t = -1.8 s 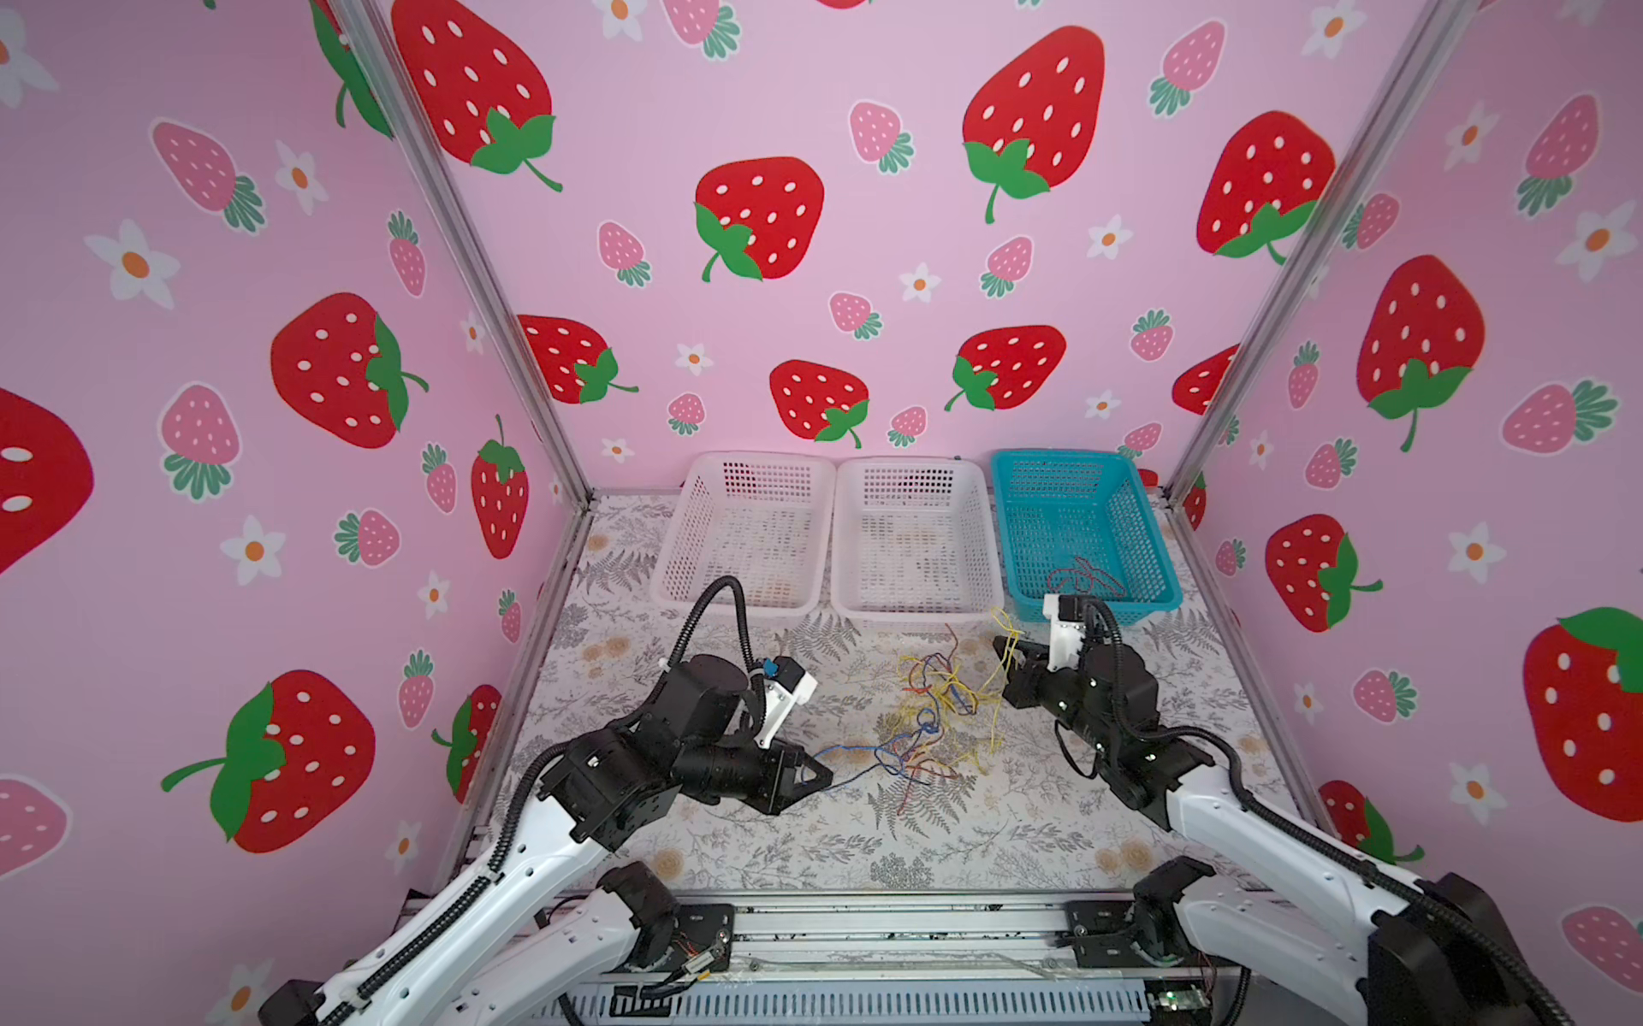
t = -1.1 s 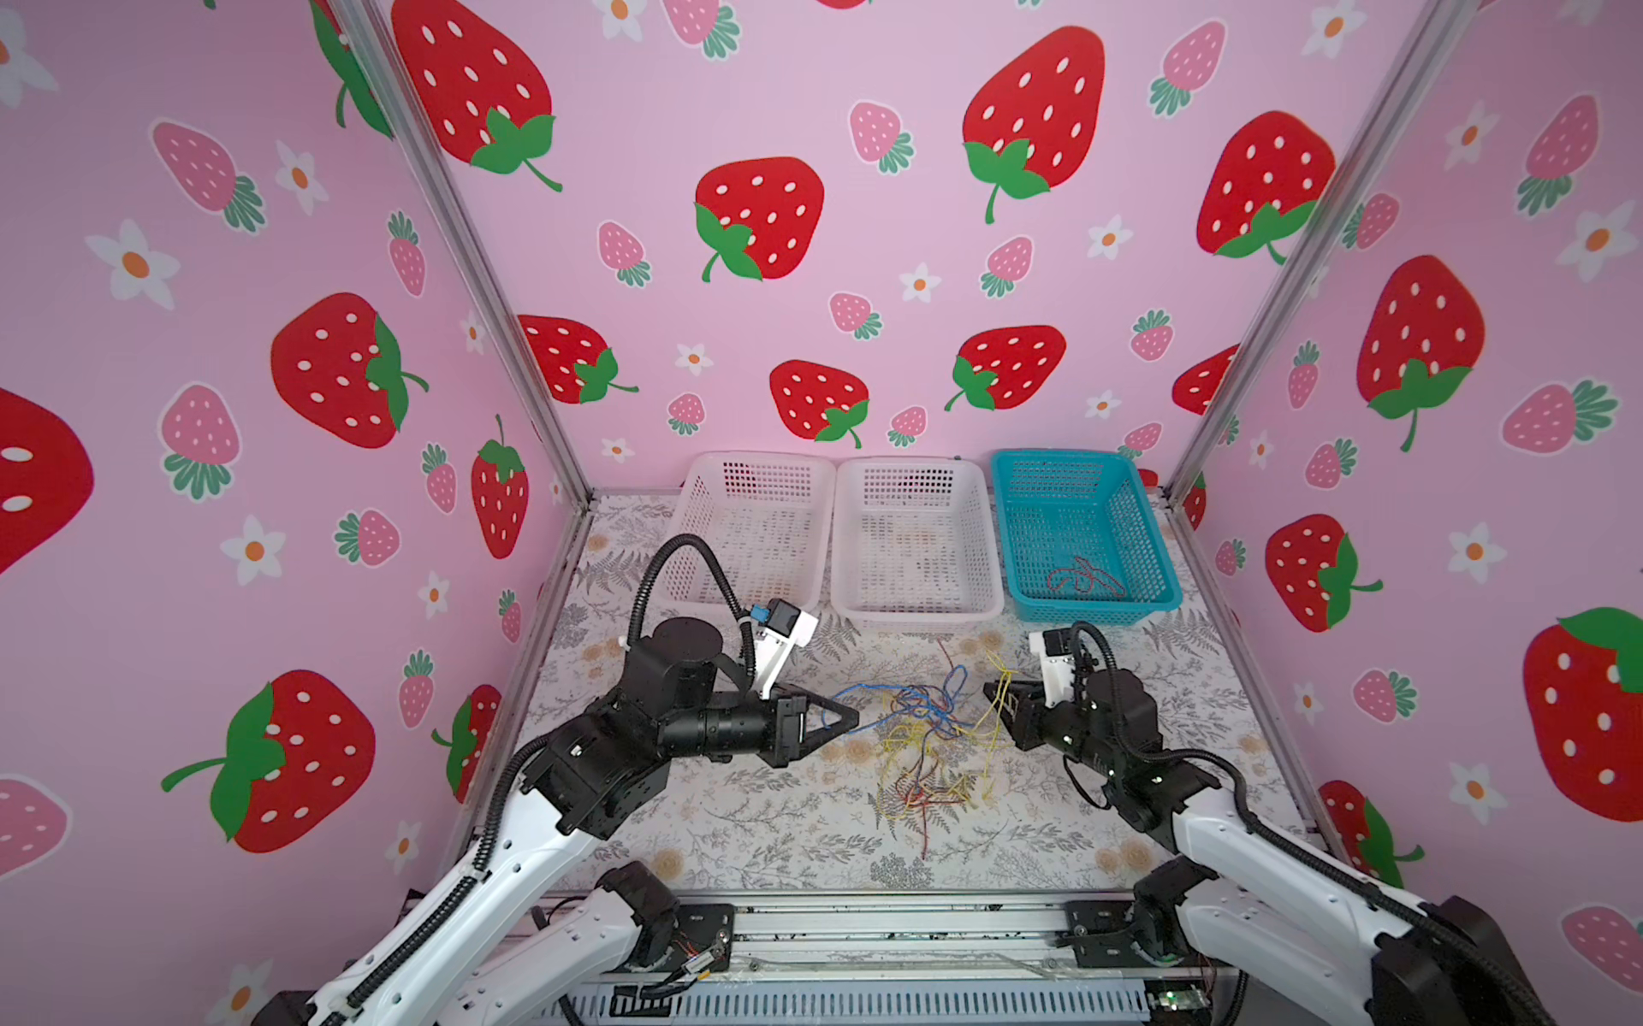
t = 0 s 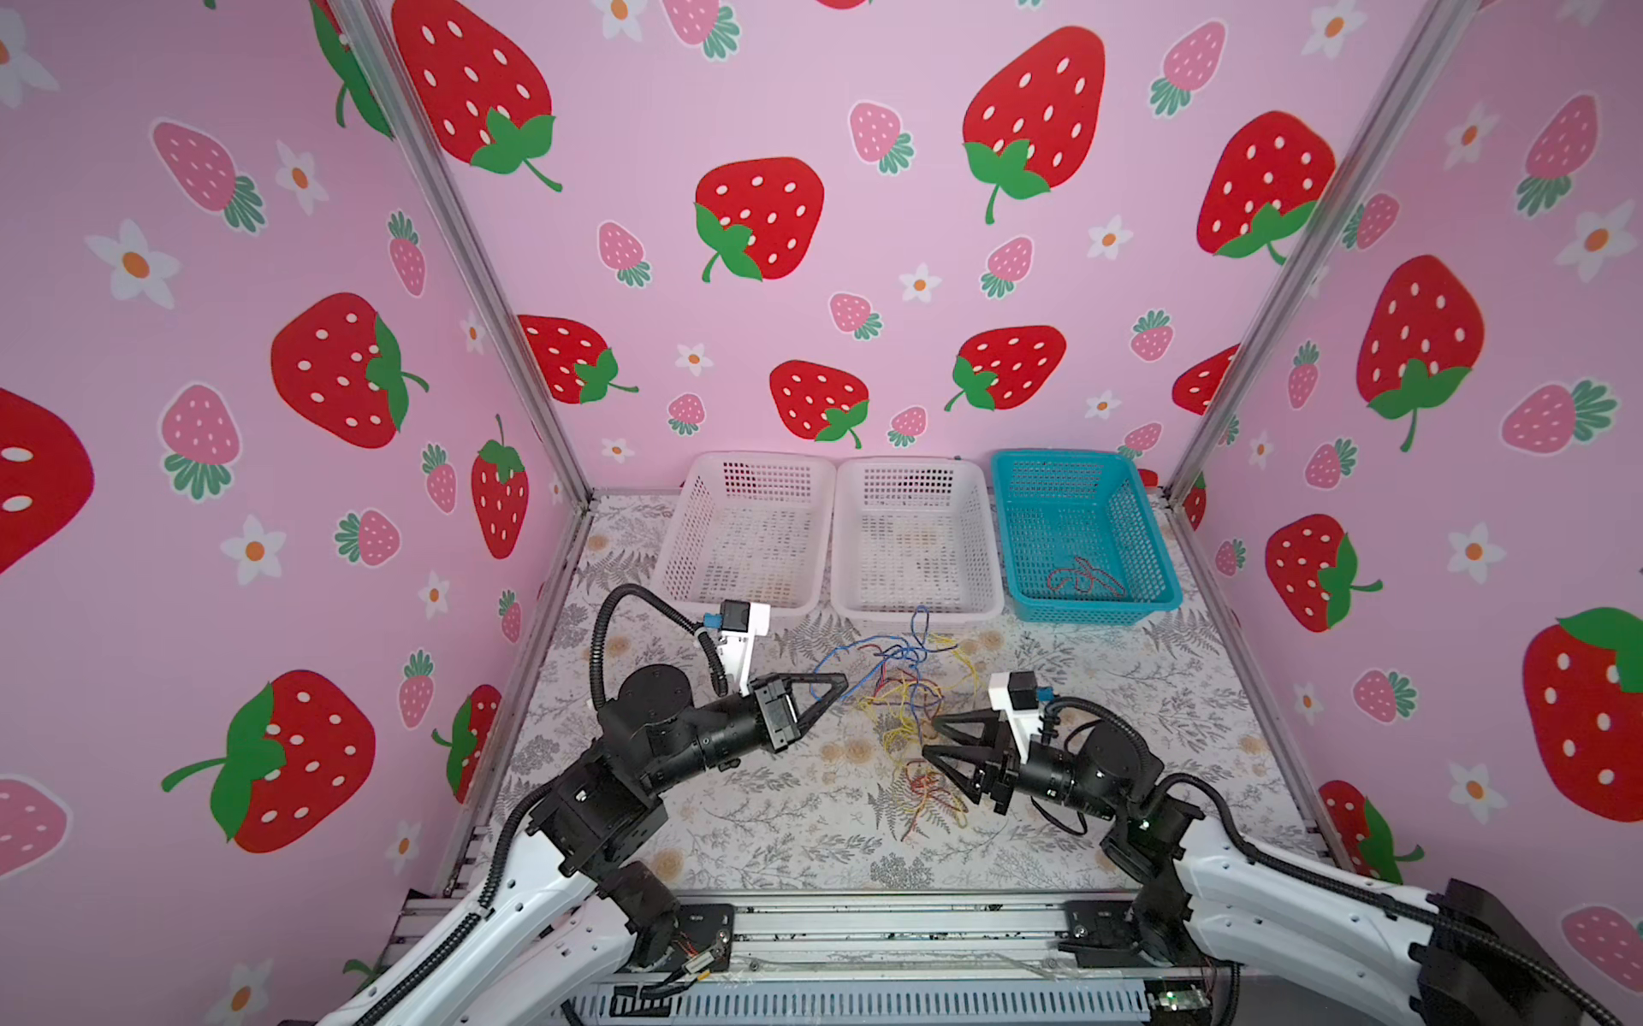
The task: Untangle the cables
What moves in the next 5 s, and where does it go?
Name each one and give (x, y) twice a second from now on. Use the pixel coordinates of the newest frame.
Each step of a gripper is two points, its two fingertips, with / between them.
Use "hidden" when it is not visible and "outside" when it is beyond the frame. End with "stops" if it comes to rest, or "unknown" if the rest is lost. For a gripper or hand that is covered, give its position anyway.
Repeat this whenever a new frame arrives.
blue cable: (888, 657) (888, 657) (892, 657) (893, 658) (891, 663) (880, 674) (877, 702) (862, 712) (848, 722) (842, 725) (856, 730)
blue cable: (906, 693) (904, 693) (907, 694) (910, 697) (912, 700) (915, 705) (909, 734) (911, 734) (897, 755) stops
red cable: (932, 793) (929, 793) (924, 793) (924, 792) (924, 791) (921, 796) (921, 811) (931, 829) (937, 843) stops
red cable: (899, 687) (891, 685) (897, 685) (899, 684) (899, 685) (902, 703) (903, 726) (901, 728) (889, 737) (876, 732) (881, 723)
yellow cable: (906, 731) (901, 728) (904, 729) (905, 732) (907, 734) (908, 743) (902, 774) (897, 781) (894, 795) stops
yellow cable: (922, 754) (916, 754) (919, 755) (919, 758) (919, 760) (920, 767) (925, 790) (929, 801) (928, 815) stops
robot's left gripper: (844, 681)/(844, 681) (846, 681)/(847, 681) (853, 691)/(854, 691) (852, 692)/(853, 692) (840, 705)/(841, 705) (817, 716)/(818, 716) (843, 753)/(843, 754) (805, 747)/(806, 747) (777, 738)/(778, 739) (793, 749)/(793, 749) (811, 761)/(811, 761)
robot's right gripper: (927, 744)/(935, 721) (930, 711)/(944, 694) (910, 707)/(925, 686) (897, 705)/(909, 689) (906, 690)/(906, 689) (922, 698)/(922, 697) (903, 726)/(903, 725) (905, 743)/(905, 742) (893, 768)/(893, 767) (871, 762)/(871, 761) (873, 735)/(873, 734)

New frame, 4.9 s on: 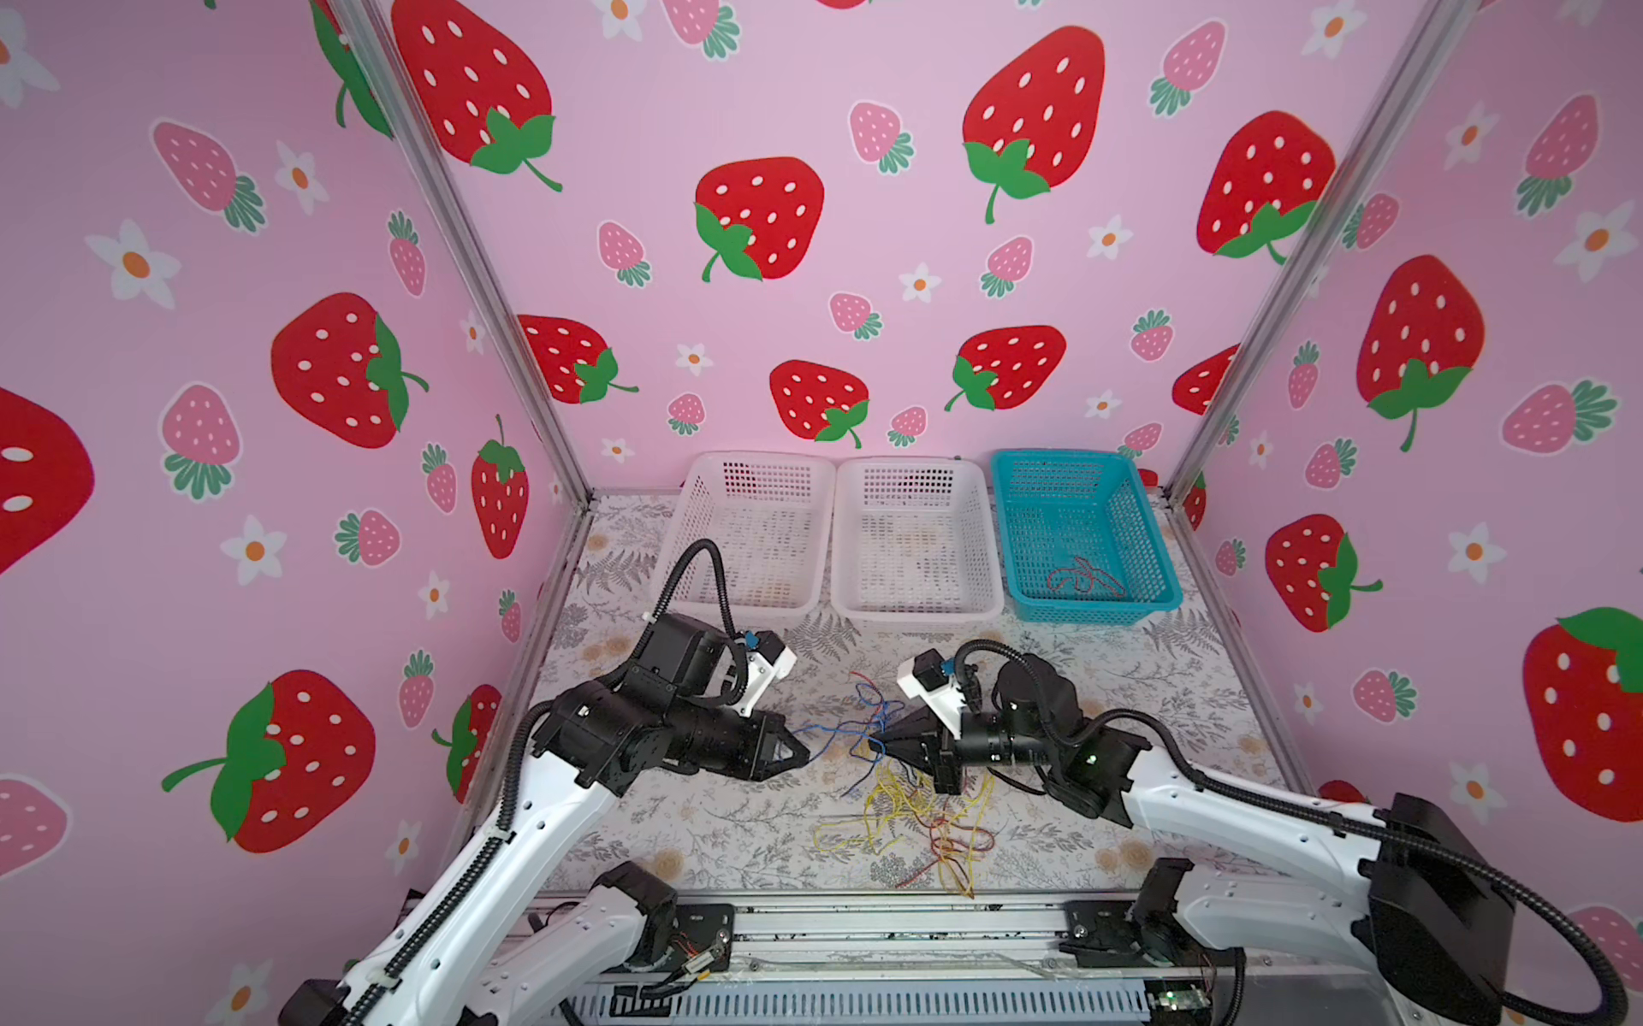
blue cable: (855, 731) (859, 727) (844, 725) (855, 709) (875, 707) (871, 727) (868, 735) (872, 707) (858, 649) (839, 585) (857, 565)
blue cable: (883, 754) (901, 746) (910, 761) (905, 755) (911, 746) stops
yellow cable: (888, 803) (898, 793) (894, 787) (890, 774) (899, 770) (901, 772) (903, 772) (910, 766) stops
yellow cable: (924, 818) (926, 808) (920, 804) (915, 797) (919, 792) (919, 788) (921, 785) (934, 779) (944, 773) stops
robot's left gripper: (807, 758)/(808, 758) (798, 773)/(799, 773) (770, 741)/(770, 741) (807, 717)/(808, 717) (825, 724)/(825, 724) (816, 743)/(817, 743) (805, 757)/(806, 757) (808, 735)/(809, 735) (792, 669)/(793, 669) (798, 619)/(799, 618) (813, 582)/(813, 582)
robot's right gripper: (871, 743)/(871, 743) (888, 725)/(888, 725) (917, 760)/(917, 760) (909, 768)/(910, 767) (905, 740)/(905, 740) (905, 739)/(905, 739) (912, 736)/(912, 736) (925, 741)/(926, 740) (935, 714)/(949, 695) (982, 651)/(1033, 631) (1029, 643)/(1088, 642)

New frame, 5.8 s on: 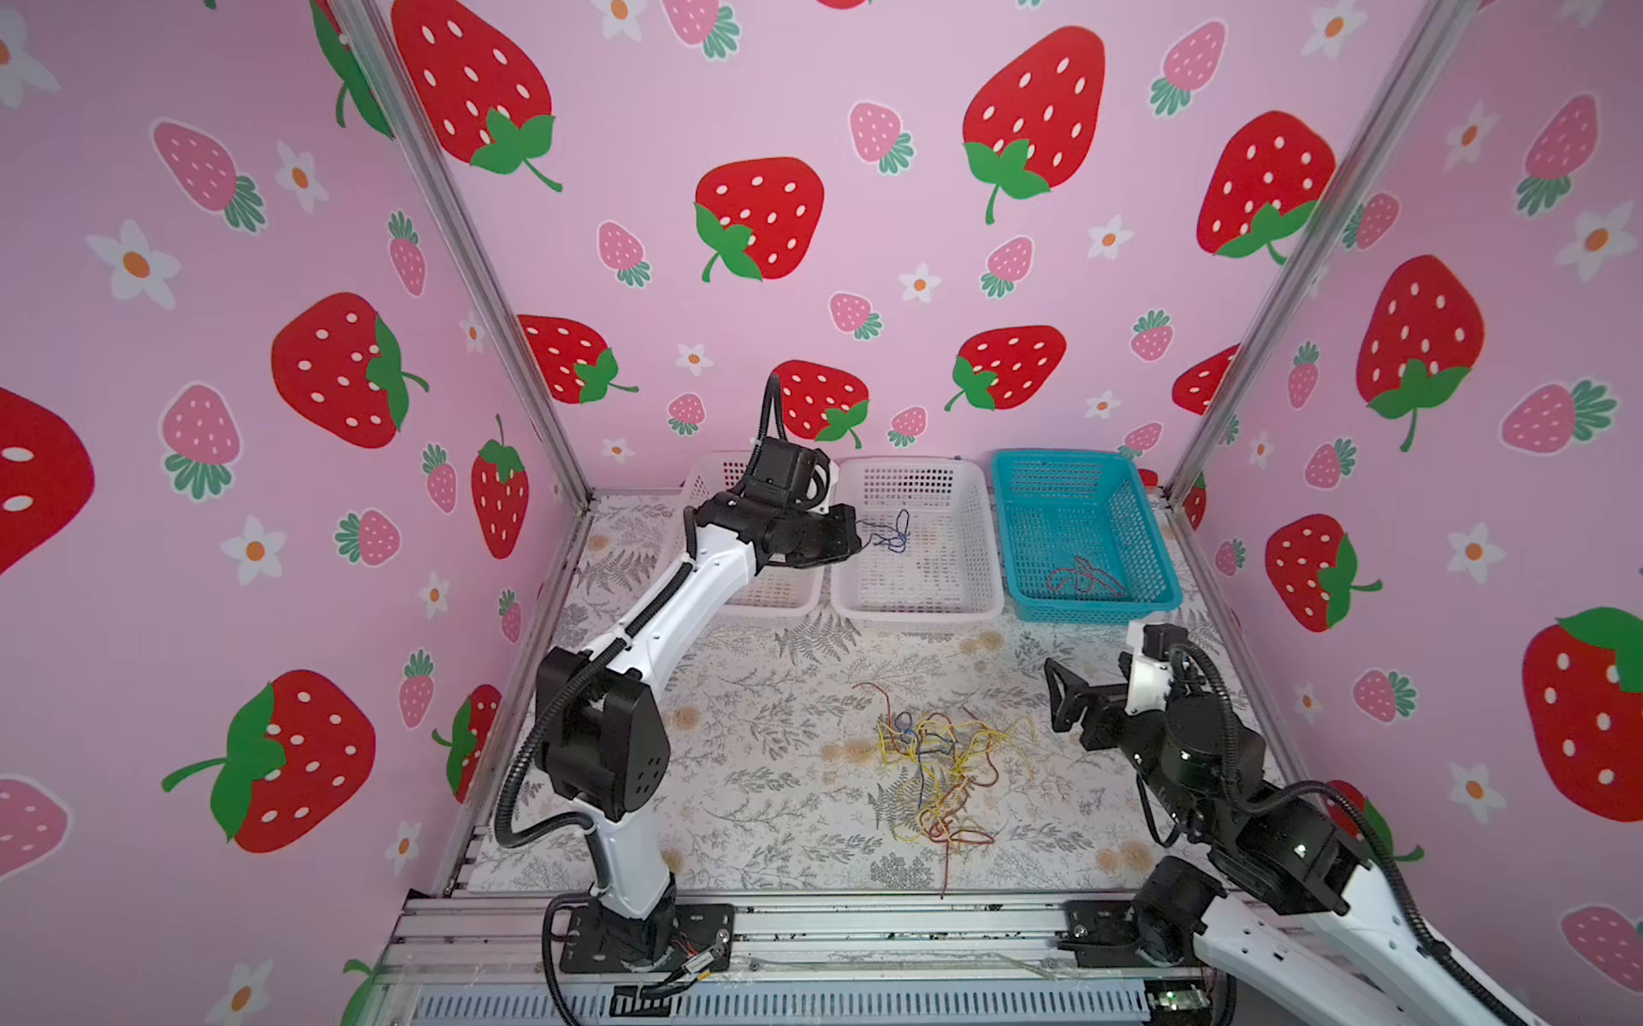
blue cable: (886, 534) (899, 541) (904, 555) (906, 557) (905, 566) (898, 595) stops
blue cable: (919, 746) (919, 746) (919, 746) (919, 746) (919, 746) (919, 746) (919, 746) (919, 746) (921, 742) (917, 726) (911, 708)
red cable: (899, 728) (899, 728) (899, 728) (899, 728) (899, 728) (899, 728) (899, 728) (899, 728) (904, 720) (905, 703) (899, 686)
robot's left gripper: (861, 543)/(862, 543) (879, 549)/(880, 549) (885, 560)/(886, 560) (887, 562)/(888, 562) (886, 566)/(890, 565) (886, 546)/(908, 544) (816, 587)/(855, 589) (771, 680)/(812, 684) (770, 713)/(809, 713) (803, 735)/(838, 731) (863, 726)/(889, 729)
robot's right gripper: (1049, 659)/(1116, 659) (1049, 660)/(1116, 659) (1048, 661)/(1115, 660) (1048, 661)/(1114, 660) (1048, 661)/(1114, 660) (1027, 670)/(1090, 660) (952, 710)/(994, 689) (911, 736)/(945, 712) (902, 729)/(920, 719) (909, 705)/(910, 705) (905, 697)/(905, 696)

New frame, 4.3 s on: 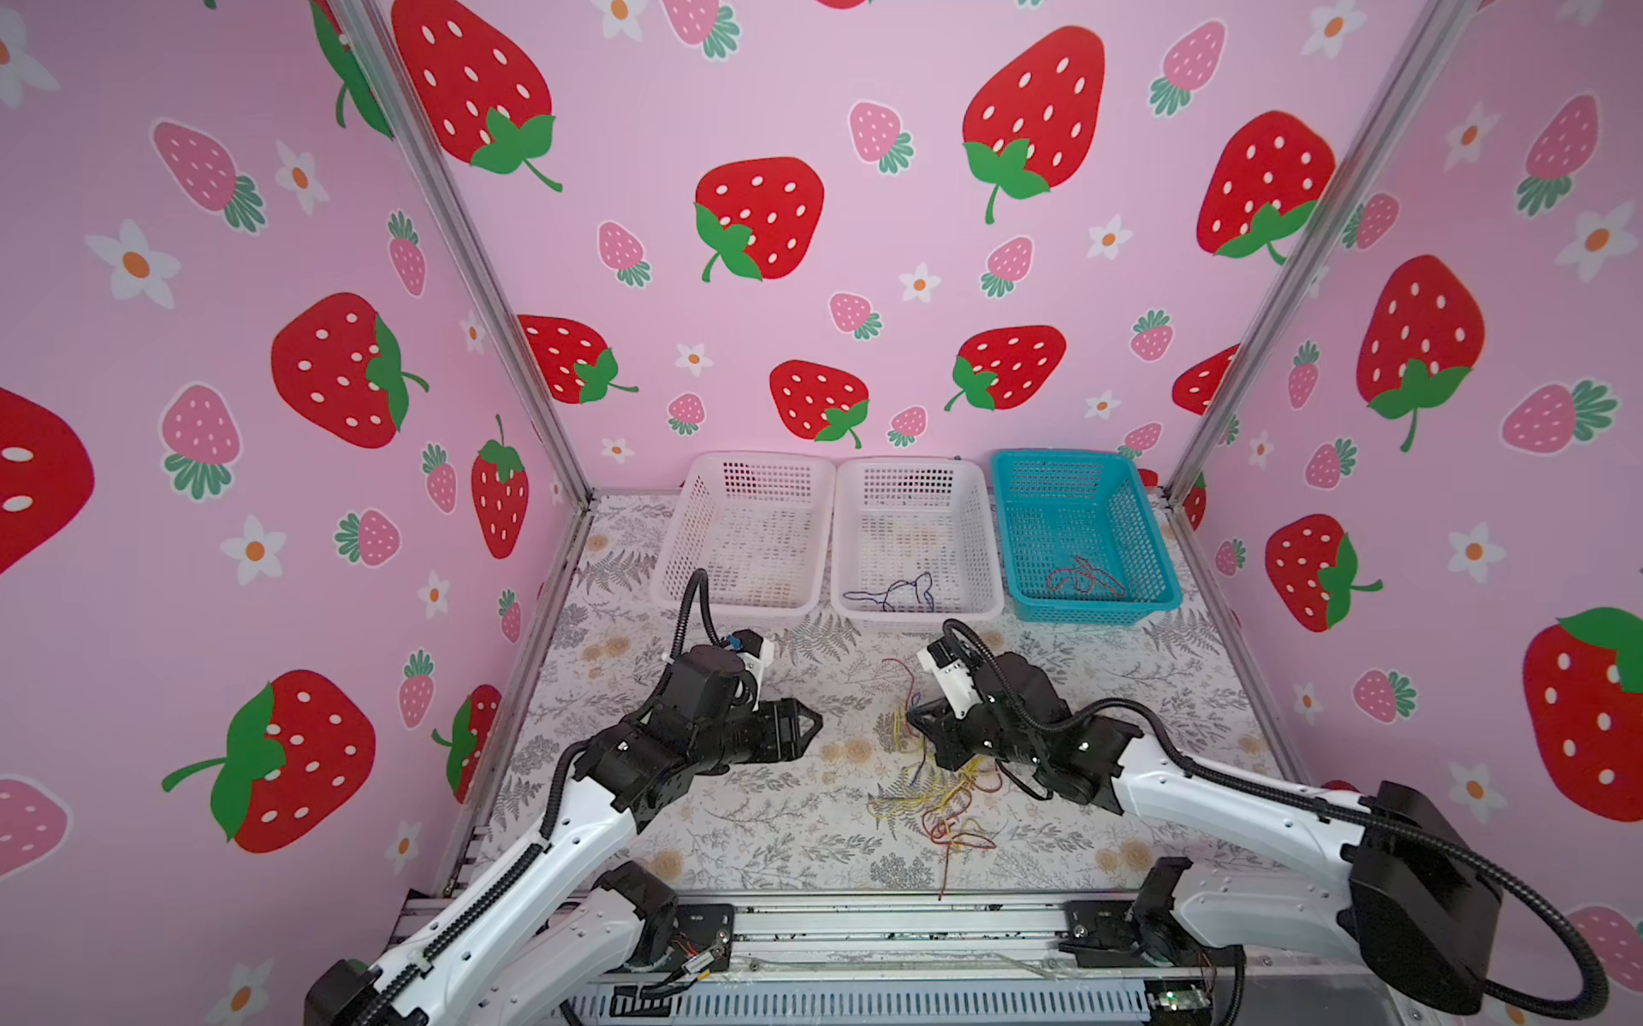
blue cable: (922, 739) (911, 708) (911, 708) (911, 714) (907, 722) (923, 711) (977, 681) (1002, 671) (978, 693) (940, 735) (916, 767)
red cable: (955, 831) (934, 818) (932, 818) (932, 818) (932, 820) (932, 826) (910, 782) (892, 753) (883, 749) (874, 780) (865, 805)
red cable: (909, 713) (899, 687) (899, 685) (901, 687) (897, 692) (884, 709) (933, 684) (959, 676) (942, 698) (918, 759) (888, 785)
yellow cable: (916, 772) (901, 744) (901, 741) (899, 743) (896, 748) (889, 756) (880, 752) (869, 745) (852, 736) (846, 767) (827, 767)
yellow cable: (942, 782) (922, 769) (919, 767) (917, 769) (914, 772) (909, 772) (912, 760) (905, 755) (883, 764) (868, 796) (842, 803)
robot's left gripper: (785, 724)/(821, 721) (842, 725)/(871, 724) (871, 724)/(892, 730) (872, 718)/(892, 722) (875, 713)/(881, 714) (854, 727)/(855, 727) (798, 743)/(798, 743) (763, 737)/(764, 737) (749, 724)/(749, 724) (778, 716)/(779, 716) (795, 688)/(795, 688)
robot's right gripper: (909, 718)/(909, 717) (908, 692)/(908, 692) (903, 697)/(904, 697) (904, 705)/(904, 705) (904, 714)/(904, 714) (926, 698)/(926, 698) (1016, 651)/(1016, 651) (1068, 649)/(1069, 650) (1029, 676)/(1029, 676) (964, 726)/(965, 726) (932, 762)/(933, 762)

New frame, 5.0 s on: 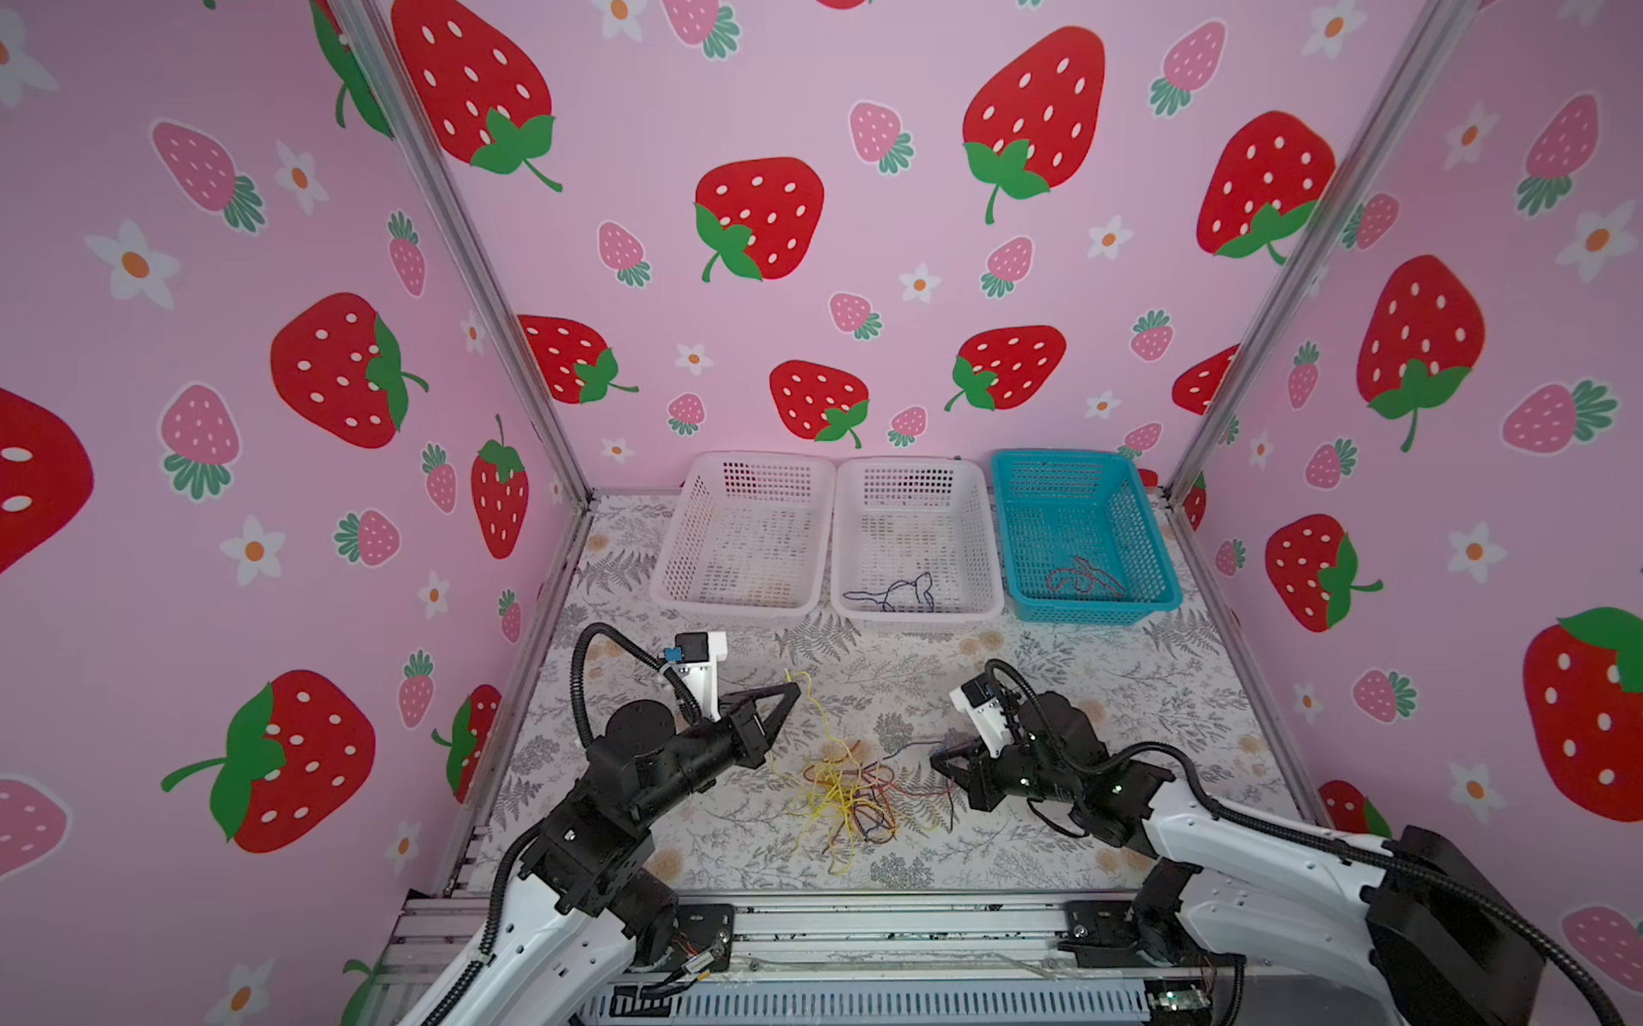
blue cable: (916, 767) (919, 741) (875, 662) (878, 659) (875, 659) (932, 665) (910, 675) (944, 657) (1034, 661) (1017, 668) (934, 675)
red cable: (865, 805) (863, 800) (873, 795) (875, 800) (875, 800) (831, 815) (814, 821) stops
red cable: (888, 785) (888, 754) (863, 703) (865, 708) (865, 708) (918, 686) (913, 676) (954, 668) (1023, 678) (995, 688) (929, 680)
yellow cable: (827, 767) (832, 736) (845, 711) (850, 711) (850, 711) (872, 687) (880, 676) (880, 681) (865, 683) (830, 664) (802, 610)
yellow cable: (842, 803) (850, 777) (868, 734) (873, 734) (873, 734) (908, 713) (959, 698) (1025, 677) (1046, 672) (993, 704) (917, 731)
robot's left gripper: (795, 688)/(795, 688) (792, 671)/(793, 671) (814, 669)/(815, 669) (823, 669)/(823, 669) (817, 670)/(818, 670) (795, 675)/(796, 675) (755, 686)/(755, 686) (744, 701)/(745, 701) (732, 703)/(732, 703) (725, 660)/(725, 660) (703, 581)/(703, 581)
robot's right gripper: (932, 762)/(933, 762) (949, 734)/(956, 731) (918, 757)/(932, 729) (897, 758)/(915, 742) (891, 756)/(897, 750) (921, 728)/(921, 727) (1044, 659)/(1045, 659) (1130, 652)/(1130, 652) (1158, 660)/(1158, 660) (1053, 697)/(1053, 697) (1003, 710)/(1004, 709)

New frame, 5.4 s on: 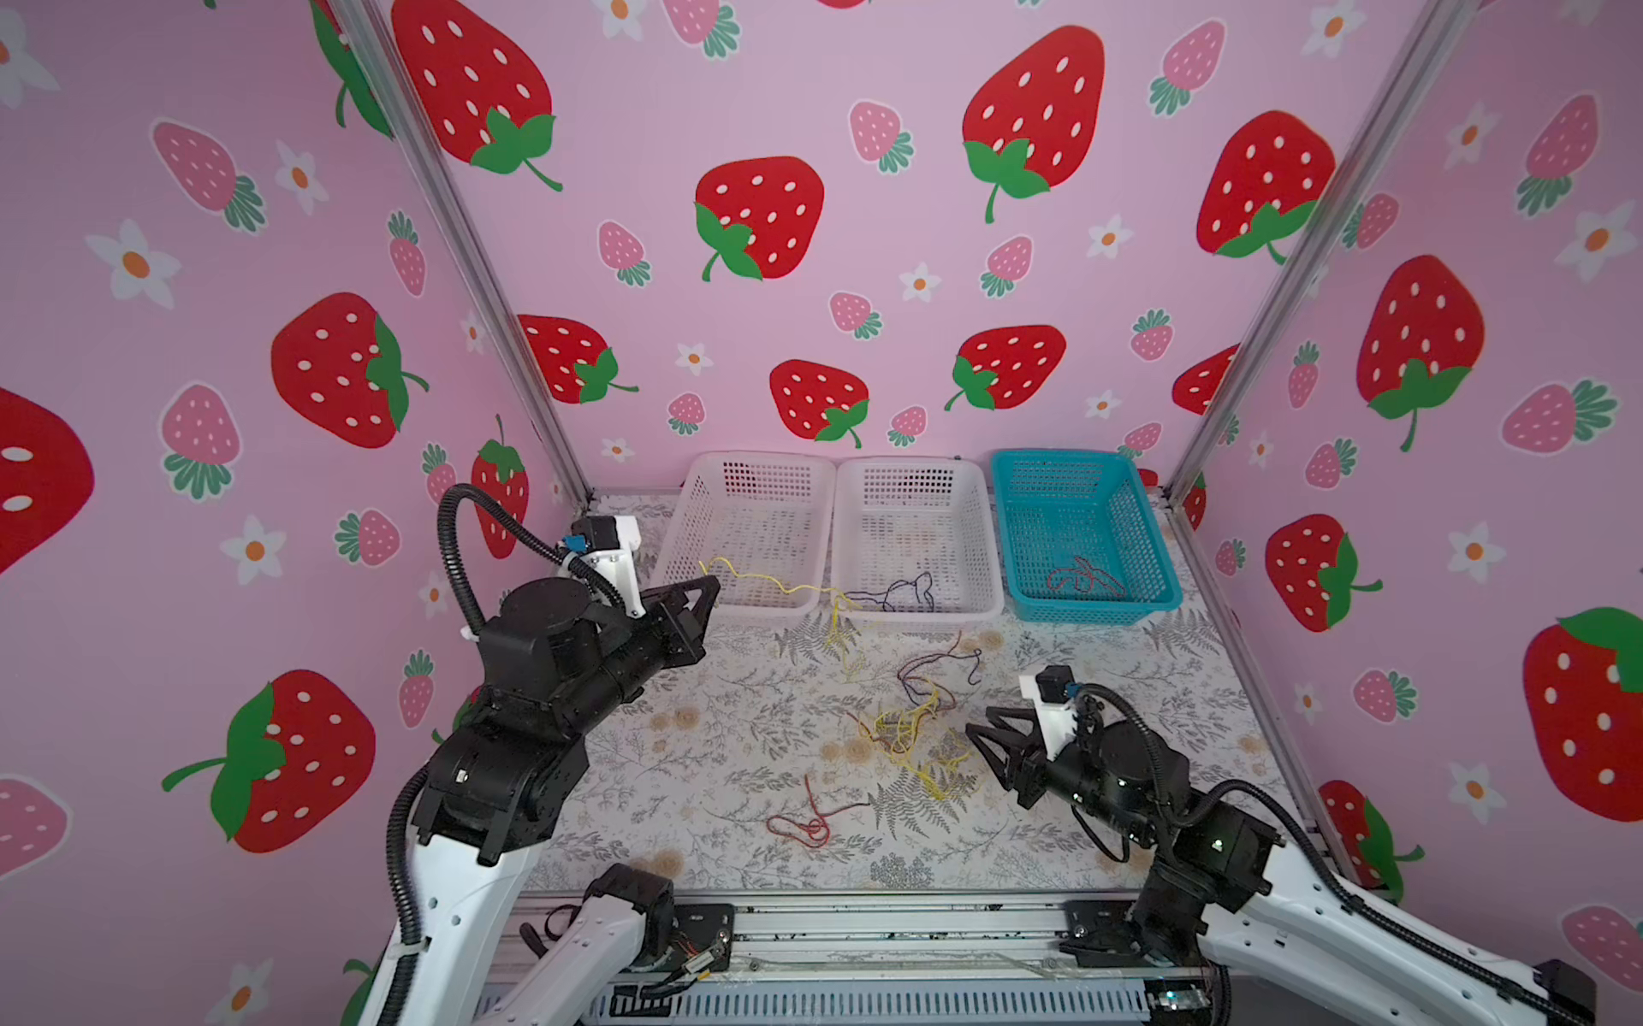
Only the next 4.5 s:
yellow cable: (806, 600) (817, 598) (823, 598) (823, 598) (821, 598) (821, 599) (821, 600) (825, 602) (834, 608) (852, 625)
robot's left gripper: (715, 583)/(715, 583) (723, 583)/(724, 583) (726, 587)/(726, 587) (723, 589)/(724, 588) (723, 590)/(724, 590) (724, 593)/(725, 592) (725, 594)/(726, 593) (724, 595)/(724, 595) (727, 599)/(727, 599) (732, 612)/(733, 612)
robot's right gripper: (969, 726)/(986, 714) (915, 721)/(934, 695) (886, 699)/(902, 678) (881, 684)/(897, 665) (868, 671)/(883, 656) (879, 654)/(896, 641) (868, 655)/(884, 642) (871, 641)/(874, 639) (885, 661)/(885, 661) (904, 672)/(904, 672)

